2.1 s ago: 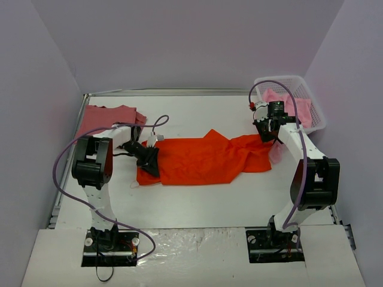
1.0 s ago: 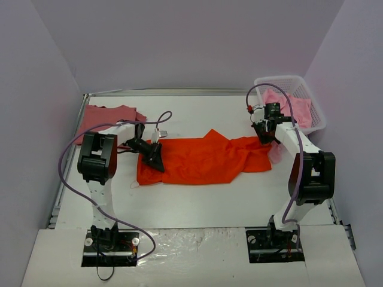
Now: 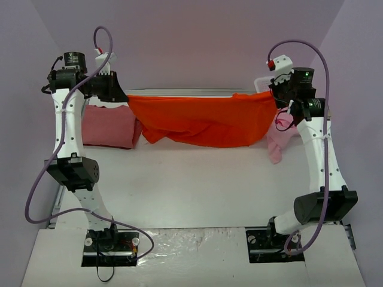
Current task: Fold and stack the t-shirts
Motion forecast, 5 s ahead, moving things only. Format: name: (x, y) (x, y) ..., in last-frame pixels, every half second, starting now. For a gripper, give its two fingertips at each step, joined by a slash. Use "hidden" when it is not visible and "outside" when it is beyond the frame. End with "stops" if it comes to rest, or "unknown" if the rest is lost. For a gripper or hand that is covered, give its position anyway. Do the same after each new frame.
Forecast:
orange t-shirt: (205, 118) (205, 139) (204, 135) (200, 108) (200, 109) (209, 142) (209, 135) (210, 128) (209, 144) (209, 159) (209, 160)
robot's left gripper: (128, 101)/(129, 101) (122, 133)/(123, 133) (125, 118)/(126, 118) (131, 81)/(133, 81) (100, 103)/(102, 104) (104, 104)/(105, 104) (123, 93)/(124, 94) (105, 90)/(107, 90) (123, 162)/(126, 166) (131, 147)/(137, 154) (149, 127)/(150, 127)
robot's right gripper: (277, 95)/(279, 95) (276, 131)/(277, 130) (269, 119)/(270, 118) (272, 65)/(273, 65) (301, 102)/(303, 102) (292, 94)/(294, 93) (269, 85)/(270, 84) (298, 78)/(300, 78) (276, 155)/(296, 146) (268, 134)/(278, 128) (253, 131)/(254, 130)

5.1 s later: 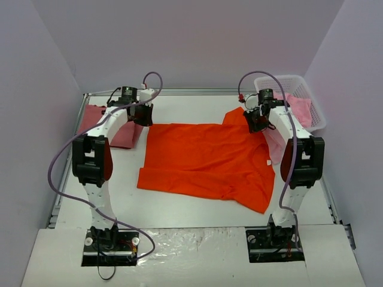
orange t-shirt: (209, 160) (209, 161) (208, 157) (208, 149) (208, 145) stops
robot's left gripper: (152, 125)/(153, 125) (158, 134)/(159, 134) (158, 125)/(159, 125) (154, 118)/(155, 118) (152, 115)/(153, 115) (149, 94)/(152, 96) (136, 156)/(139, 158) (135, 166)/(137, 168) stops
robot's right gripper: (250, 132)/(251, 132) (245, 139)/(246, 138) (243, 134)/(244, 134) (239, 118)/(240, 117) (238, 119)/(239, 118) (236, 107)/(248, 100) (259, 155)/(266, 151) (262, 169)/(265, 168) (264, 178)/(267, 176) (260, 178)/(263, 176) (260, 176)/(263, 174)

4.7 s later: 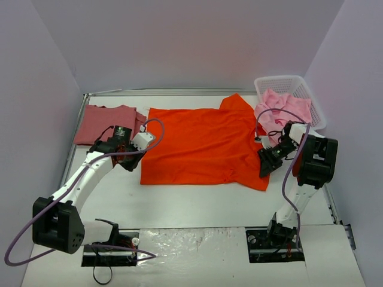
robot's left gripper: (133, 164)/(135, 167) (132, 164)/(135, 166) (132, 164)/(134, 166) (131, 164)/(134, 166) (131, 164)/(134, 166) (131, 164)/(134, 166) (131, 164)/(134, 166) (131, 164)/(134, 166) (133, 166)/(136, 168) (142, 179)/(144, 182) (142, 179)/(144, 184)
robot's right gripper: (260, 177)/(263, 175) (260, 175)/(263, 173) (260, 175)/(263, 173) (260, 178)/(263, 176) (259, 180)/(262, 179) (259, 176)/(262, 175) (260, 173)/(263, 172) (261, 172)/(262, 171) (262, 165)/(263, 165) (260, 171)/(261, 170) (256, 170)/(257, 170)

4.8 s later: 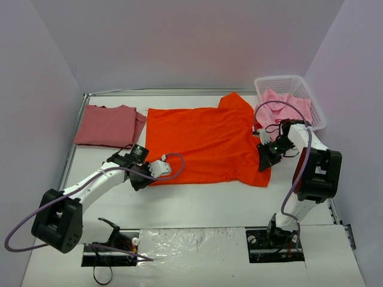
robot's left gripper: (142, 183)/(143, 187) (144, 178)/(146, 183) (144, 181)/(145, 186) (145, 179)/(146, 182) (143, 179)/(144, 180) (140, 183)/(140, 185) (138, 185)/(138, 186) (142, 173)/(142, 174) (143, 167)/(143, 169) stops
robot's right gripper: (259, 171)/(260, 170) (253, 168)/(254, 167) (251, 166)/(252, 166) (251, 166)/(252, 166) (255, 166)/(256, 165) (261, 172)/(262, 171) (263, 161)/(264, 161) (260, 148)/(261, 148) (256, 143)/(256, 143) (253, 144)/(254, 143) (253, 143)/(257, 140)

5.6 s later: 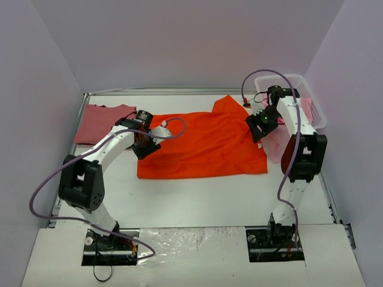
orange t-shirt: (204, 143) (204, 143) (204, 143) (204, 143) (204, 143) (204, 144) (204, 144) (204, 144) (204, 146) (204, 152) (205, 160)
robot's left gripper: (138, 152)/(143, 159) (134, 169)/(138, 177) (136, 170)/(140, 178) (138, 175)/(140, 178) (140, 177)/(140, 178) (140, 177)/(140, 178) (140, 177)/(140, 178) (138, 176)/(139, 178) (137, 180)/(137, 181) (134, 184)/(134, 185) (129, 189)/(130, 190)
robot's right gripper: (254, 143)/(262, 137) (261, 165)/(268, 159) (261, 169)/(269, 164) (262, 172)/(270, 167) (263, 176)/(271, 171) (262, 176)/(267, 173) (265, 175)/(265, 175) (269, 175)/(270, 174) (270, 174)/(271, 174) (273, 178)/(274, 177) (276, 187)/(277, 186)

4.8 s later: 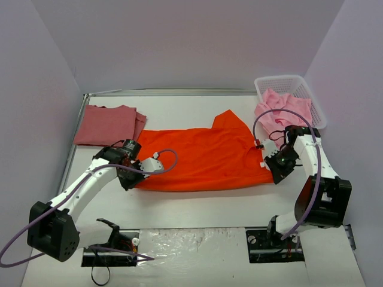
orange t-shirt: (204, 157) (206, 165) (207, 168) stops
robot's left gripper: (131, 186)/(132, 188) (128, 189)/(130, 194) (130, 185)/(131, 190) (140, 139)/(144, 143) (141, 136)/(145, 139) (140, 136)/(144, 139) (143, 141)/(144, 142) stops
robot's right gripper: (275, 183)/(276, 182) (276, 189)/(278, 187) (273, 190)/(282, 181) (259, 149)/(267, 143) (245, 146)/(251, 141) (244, 150)/(250, 145) (244, 153)/(250, 148) (240, 129)/(249, 122) (229, 130)/(238, 123) (230, 125)/(238, 119) (230, 123)/(237, 119)

